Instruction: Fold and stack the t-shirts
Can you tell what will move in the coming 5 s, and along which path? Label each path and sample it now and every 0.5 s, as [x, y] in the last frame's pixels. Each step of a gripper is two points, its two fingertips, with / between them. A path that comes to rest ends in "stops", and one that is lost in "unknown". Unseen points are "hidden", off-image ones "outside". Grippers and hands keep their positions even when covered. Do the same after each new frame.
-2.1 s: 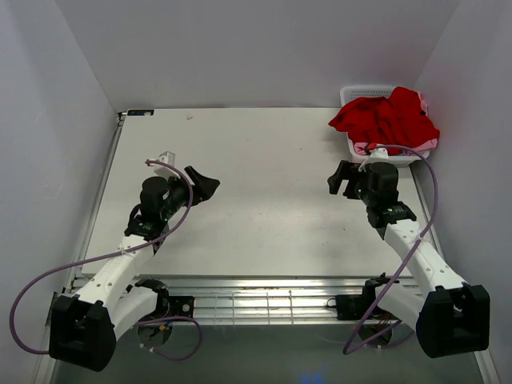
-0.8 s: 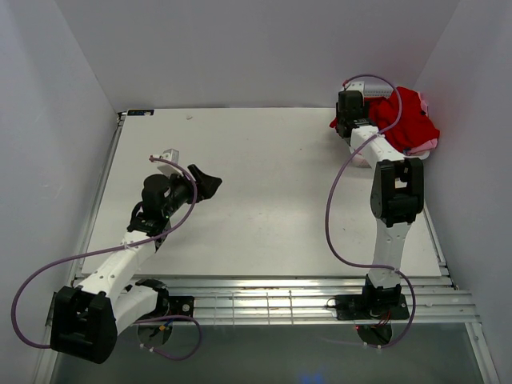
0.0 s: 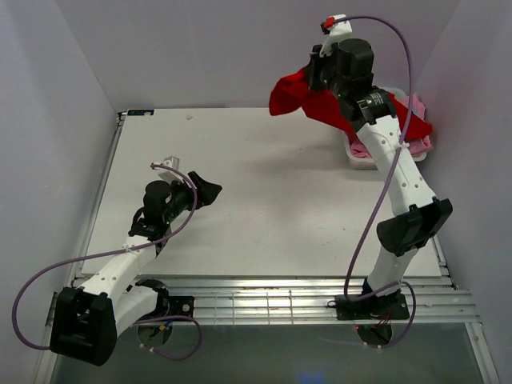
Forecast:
red t-shirt: [348, 108] [302, 132] [270, 189] [266, 208] [263, 220] [259, 222] [259, 222] [259, 221] [274, 213] [288, 198] [293, 186]
left gripper: [191, 172]/[222, 187] [189, 175]/[220, 190] [184, 176]/[215, 190] [178, 173]/[208, 188] [177, 175]/[205, 191] [181, 179]/[209, 195] [182, 179]/[210, 195] [182, 179]/[210, 195] [187, 184]/[213, 202] [195, 188]/[218, 208] [200, 187]/[223, 207]
right gripper: [308, 77]/[311, 82] [285, 80]/[288, 84] [254, 188]/[259, 191] [239, 226]/[251, 222] [231, 212]/[247, 205] [241, 168]/[257, 168] [249, 167]/[262, 167] [254, 171]/[259, 172] [298, 144]/[303, 146] [312, 125]/[316, 127] [310, 93]/[313, 97]

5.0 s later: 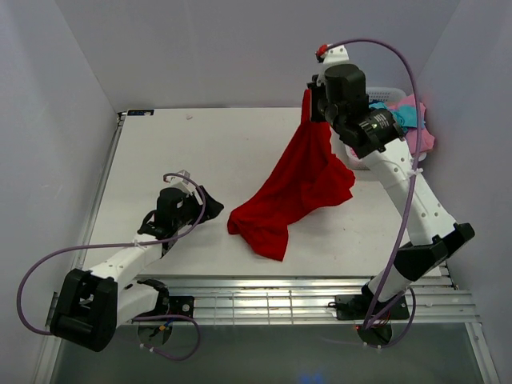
red t-shirt: [294, 186] [290, 174] [315, 201] [313, 203] [312, 204] [310, 205] [310, 205] [308, 204] [296, 186] [276, 162] [295, 169]
left gripper: [201, 186]/[223, 206] [202, 184]/[224, 204] [207, 182]/[229, 203] [227, 177]/[247, 194] [248, 171]/[265, 184] [261, 167]/[276, 177] [263, 168]/[275, 176] [263, 168]/[270, 173] [236, 132]/[239, 136] [186, 118]/[190, 122] [158, 130]/[162, 134]
right gripper: [310, 90]/[313, 95] [318, 107]/[321, 111] [340, 175]/[343, 178] [336, 186]/[340, 189] [333, 196]/[337, 199] [330, 202]/[334, 205] [330, 202]/[334, 205] [329, 202]/[333, 205] [328, 183]/[332, 186] [352, 145]/[355, 149] [390, 118]/[392, 134]

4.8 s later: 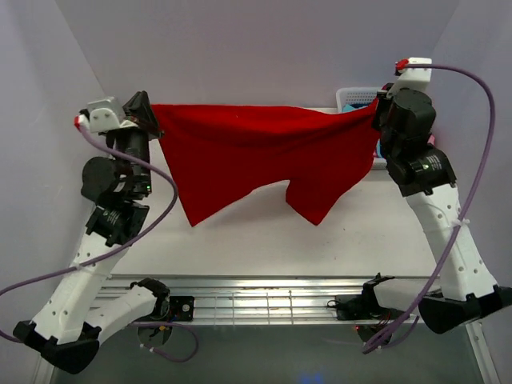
red t-shirt: [262, 150] [362, 208] [396, 228] [396, 228] [396, 228] [396, 228] [396, 228] [394, 229] [311, 223] [268, 220] [273, 223]
left gripper: [155, 129]/[159, 134] [164, 131]/[167, 134] [200, 153]/[223, 168] [218, 164]/[247, 182] [226, 169]/[255, 186] [222, 173]/[254, 189] [218, 175]/[251, 189] [217, 177]/[250, 191] [212, 174]/[243, 186] [207, 174]/[239, 184] [211, 177]/[241, 188]
right gripper: [374, 119]/[377, 124] [423, 116]/[423, 155] [382, 162]/[393, 181] [355, 199]/[376, 205] [345, 226]/[373, 229] [345, 244]/[374, 246] [350, 259]/[367, 257] [351, 258]/[355, 256] [262, 180]/[266, 181] [273, 183]/[278, 185] [314, 227]/[320, 228]

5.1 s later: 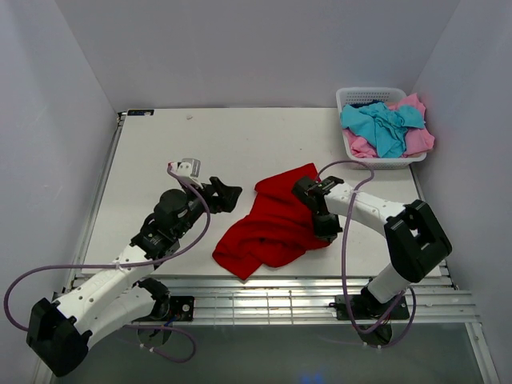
left gripper: [213, 178]/[242, 190] [226, 182]/[254, 198] [226, 183]/[255, 199] [226, 186]/[255, 203] [227, 186]/[256, 204] [227, 188]/[256, 206] [226, 188]/[255, 206] [226, 189]/[254, 206] stops
right gripper: [325, 239]/[331, 239] [310, 244]/[315, 243] [291, 182]/[296, 183] [304, 201]/[311, 201] [308, 223]/[323, 223] [307, 217]/[324, 218] [309, 220]/[321, 221] [309, 219]/[317, 221] [316, 220]/[321, 221] [319, 220]/[325, 223] [321, 221]/[329, 226]

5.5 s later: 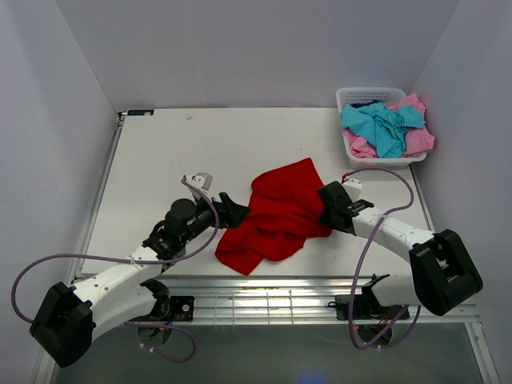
red t-shirt: [277, 217] [277, 217] [276, 216] [290, 202] [291, 185] [273, 172] [246, 160] [255, 194] stops
left gripper: [222, 193]/[250, 210] [220, 193]/[248, 210] [220, 193]/[248, 210] [219, 193]/[247, 209] [213, 191]/[241, 205] [201, 190]/[231, 200] [193, 190]/[224, 197] [192, 189]/[219, 196] [188, 185]/[212, 193] [184, 183]/[208, 190] [180, 183]/[205, 188]
right gripper: [322, 222]/[333, 228] [321, 220]/[328, 225] [320, 204]/[324, 207] [338, 159]/[342, 162] [316, 110]/[319, 114] [251, 67]/[254, 71] [294, 106]/[296, 111] [327, 176]/[330, 181] [305, 181]/[311, 182] [250, 177]/[263, 175] [223, 179]/[238, 177]

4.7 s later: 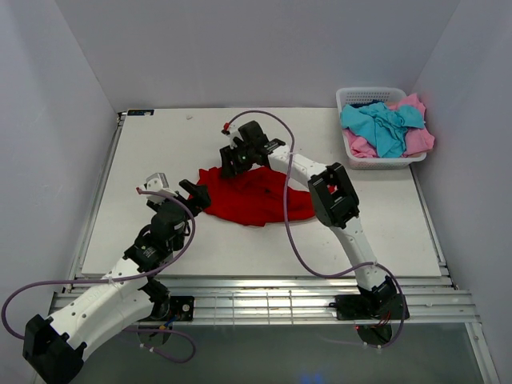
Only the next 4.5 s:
red t-shirt: [258, 197] [258, 197] [257, 196] [254, 188] [245, 179] [239, 195] [254, 212] stops
left gripper: [182, 182]/[206, 188] [179, 183]/[204, 188] [178, 185]/[204, 189] [176, 187]/[203, 189] [171, 188]/[200, 189] [167, 190]/[198, 189] [209, 166]/[228, 176] [233, 143]/[259, 153] [235, 139]/[267, 146] [242, 151]/[259, 155]
right gripper: [225, 176]/[241, 172] [221, 181]/[236, 181] [222, 181]/[232, 182] [217, 157]/[221, 160] [230, 128]/[233, 133] [293, 161]/[296, 165] [307, 215]/[312, 218] [315, 226]/[320, 228] [319, 231]/[324, 232] [319, 230]/[324, 232]

